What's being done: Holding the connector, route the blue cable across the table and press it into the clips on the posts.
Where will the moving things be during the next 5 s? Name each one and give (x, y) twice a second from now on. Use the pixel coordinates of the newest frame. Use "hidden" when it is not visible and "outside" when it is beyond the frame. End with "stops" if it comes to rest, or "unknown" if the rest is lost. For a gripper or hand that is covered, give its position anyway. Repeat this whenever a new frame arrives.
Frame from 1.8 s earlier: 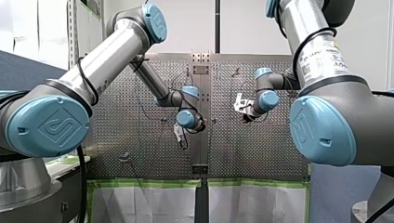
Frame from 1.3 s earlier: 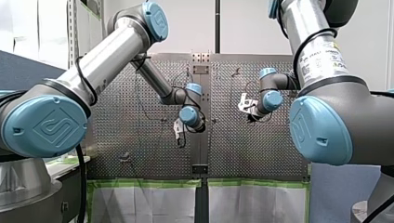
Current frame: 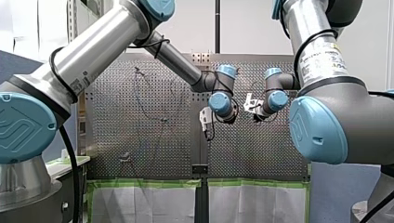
robot's left gripper: (232, 117) (232, 120) (233, 117) (234, 126) (236, 119) (233, 119) (234, 110) (236, 89) (235, 73) (225, 75) (225, 75)
robot's right gripper: (256, 118) (255, 118) (255, 118) (255, 118) (255, 118) (255, 117) (255, 104) (256, 85) (257, 65) (256, 69) (256, 70)

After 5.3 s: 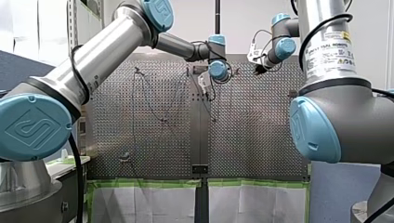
robot's left gripper: (224, 75) (226, 77) (227, 79) (236, 69) (225, 58) (211, 49) (211, 64) (209, 74) (207, 83) (204, 91) (193, 105)

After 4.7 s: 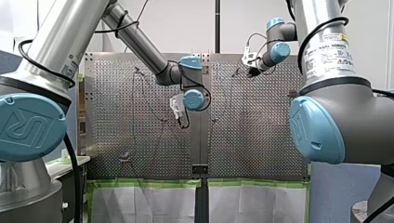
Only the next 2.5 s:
robot's left gripper: (201, 95) (187, 115) (186, 125) (183, 129) stops

